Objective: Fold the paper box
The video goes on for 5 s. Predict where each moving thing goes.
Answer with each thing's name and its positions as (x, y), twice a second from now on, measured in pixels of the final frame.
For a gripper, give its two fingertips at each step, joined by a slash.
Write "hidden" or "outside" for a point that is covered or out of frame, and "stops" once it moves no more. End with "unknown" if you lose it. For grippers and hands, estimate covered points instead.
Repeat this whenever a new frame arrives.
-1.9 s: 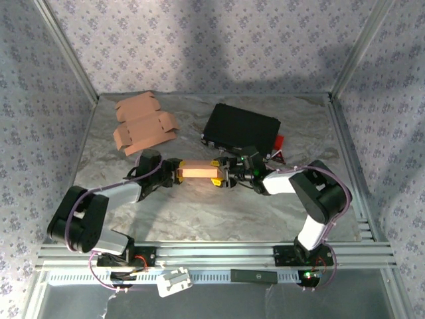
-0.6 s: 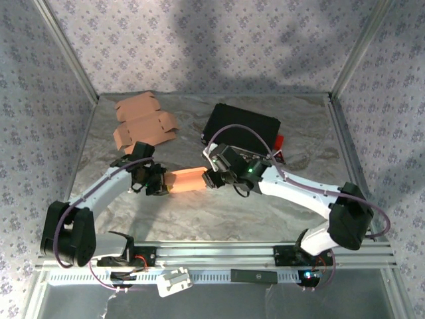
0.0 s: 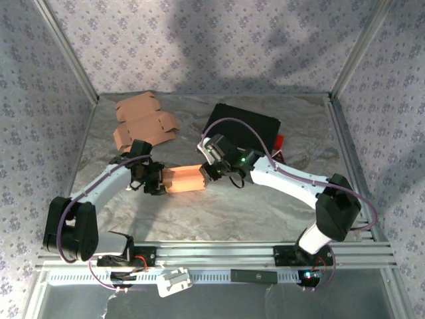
robot's left gripper: (167, 189)/(166, 177) (167, 190)/(166, 176) (167, 190)/(166, 176) (167, 190)/(166, 176) (167, 190)/(166, 176) (167, 190)/(166, 176) (167, 190)/(166, 176) (167, 190)/(166, 176) (167, 189)/(166, 176) (163, 190)/(163, 166) (147, 176)/(154, 160)
robot's right gripper: (204, 170)/(212, 165) (203, 169)/(209, 165) (204, 168)/(206, 167) (201, 172)/(207, 168) (205, 172)/(209, 169) (204, 172)/(206, 170) (204, 172)/(205, 172) stops

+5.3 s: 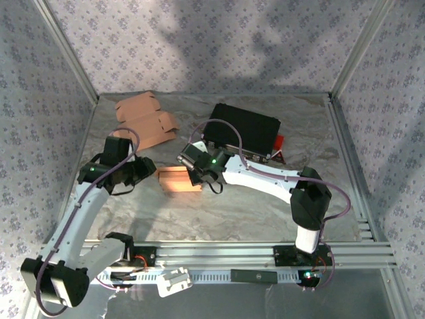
robot's left gripper: (146, 173)/(153, 168) (150, 173)/(158, 171) (152, 168)/(159, 167) (147, 168)/(159, 166) (151, 173)/(160, 171) (155, 172)/(157, 172) (156, 173)/(156, 173) (156, 174)/(156, 174) (156, 175)/(156, 175) (156, 179)/(156, 179) (157, 179)/(157, 179)

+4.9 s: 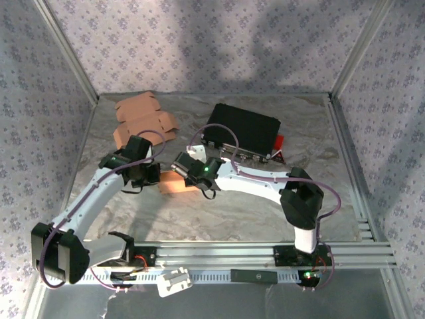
robot's left gripper: (156, 179)/(156, 179) (160, 180)/(160, 180) (162, 179)/(162, 179) (163, 179)/(163, 179) (163, 179)/(163, 179) (157, 179)/(168, 176) (153, 173)/(161, 167) (156, 177)/(162, 172) stops
robot's right gripper: (197, 173)/(197, 173) (190, 179)/(201, 177) (199, 164)/(213, 173) (193, 159)/(201, 172) (192, 161)/(198, 172) (192, 161)/(198, 171) (192, 162)/(197, 170) (192, 162)/(197, 170) (192, 162)/(197, 170) (196, 159)/(202, 170) (198, 160)/(203, 169)

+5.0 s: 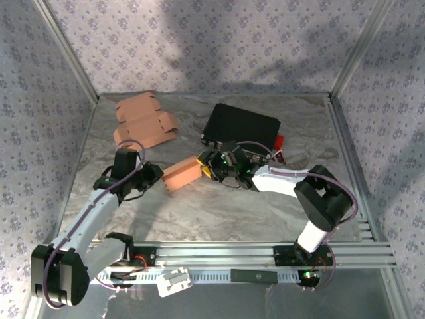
folded brown paper box: (182, 173) (182, 173) (182, 174) (182, 174) (182, 174) (181, 173) (181, 174) (182, 176) (184, 176) (186, 176) (210, 179)
robot's left gripper: (160, 175)/(162, 173) (160, 176)/(162, 174) (159, 178)/(162, 175) (156, 178)/(162, 172) (159, 179)/(162, 176) (161, 178)/(162, 177) (162, 177)/(162, 177) (157, 175)/(163, 169) (146, 178)/(152, 173) (144, 181)/(150, 176) (146, 182)/(152, 178)
robot's right gripper: (198, 160)/(203, 169) (200, 158)/(205, 167) (196, 159)/(201, 167) (196, 159)/(200, 165) (197, 159)/(200, 165) (198, 161)/(200, 165) (200, 162)/(202, 165) (181, 159)/(194, 171) (178, 163)/(189, 180) (178, 167)/(185, 179) (205, 174)/(209, 182)

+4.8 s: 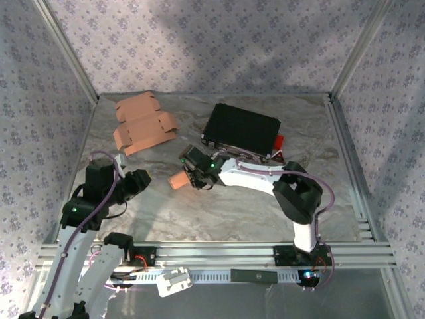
folded brown paper box: (187, 176) (245, 184) (278, 189) stops
flat brown cardboard box blank: (143, 124) (143, 124) (143, 124) (143, 124) (143, 124) (143, 124) (143, 123) (143, 122) (143, 122) (146, 120) (154, 122)
robot's left gripper: (144, 181)/(150, 176) (151, 184)/(156, 180) (163, 180)/(168, 177) (149, 172)/(155, 165) (132, 159)/(133, 150) (128, 153)/(128, 146) (127, 149)/(126, 144) (125, 145)/(125, 139) (124, 142)/(124, 137) (124, 138)/(124, 138) (133, 132)/(133, 132)
robot's right gripper: (188, 170)/(192, 178) (254, 179)/(256, 188) (282, 189)/(283, 204) (276, 174)/(280, 192) (259, 160)/(269, 172) (247, 157)/(257, 167) (249, 156)/(258, 166) (247, 156)/(256, 166) (247, 156)/(256, 165) (247, 157)/(256, 167) (233, 163)/(243, 170)

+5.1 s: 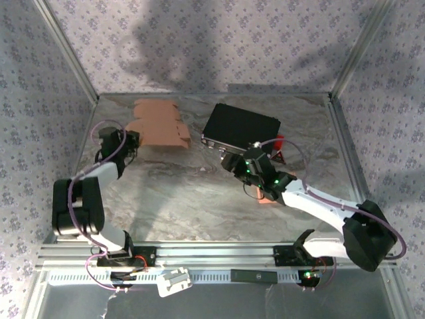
flat brown cardboard box blank: (159, 125) (167, 140) (168, 146) (171, 148) (177, 150) (191, 156) (206, 159) (217, 155) (221, 154) (224, 153) (225, 153)
robot's left gripper: (138, 135)/(138, 134) (149, 149)/(149, 149) (148, 157)/(148, 157) (148, 159)/(148, 159) (131, 158)/(134, 147) (152, 149)/(155, 143) (177, 167)/(180, 162) (174, 154)/(176, 150) (196, 141)/(196, 137) (200, 144)/(200, 141) (204, 151)/(204, 146)
robot's right gripper: (224, 161)/(234, 168) (185, 165)/(191, 175) (177, 170)/(179, 179) (175, 164)/(175, 168) (180, 158)/(180, 158) (189, 156)/(189, 156) (207, 156)/(207, 156) (215, 147)/(215, 147) (226, 137)/(226, 137) (232, 132)/(232, 132) (235, 129)/(235, 130)

